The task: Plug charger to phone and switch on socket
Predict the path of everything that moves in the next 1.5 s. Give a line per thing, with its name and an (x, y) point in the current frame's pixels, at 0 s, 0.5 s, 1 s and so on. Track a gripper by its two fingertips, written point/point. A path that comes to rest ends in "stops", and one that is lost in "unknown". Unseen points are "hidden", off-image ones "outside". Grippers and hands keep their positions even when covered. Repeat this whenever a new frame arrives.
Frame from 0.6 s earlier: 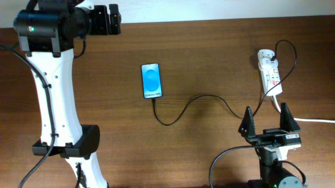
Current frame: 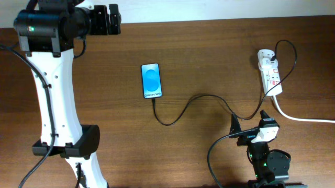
robot's left gripper: (88, 19)/(120, 18) (77, 20)/(109, 17) (75, 61)/(107, 59) (87, 116)/(116, 118)

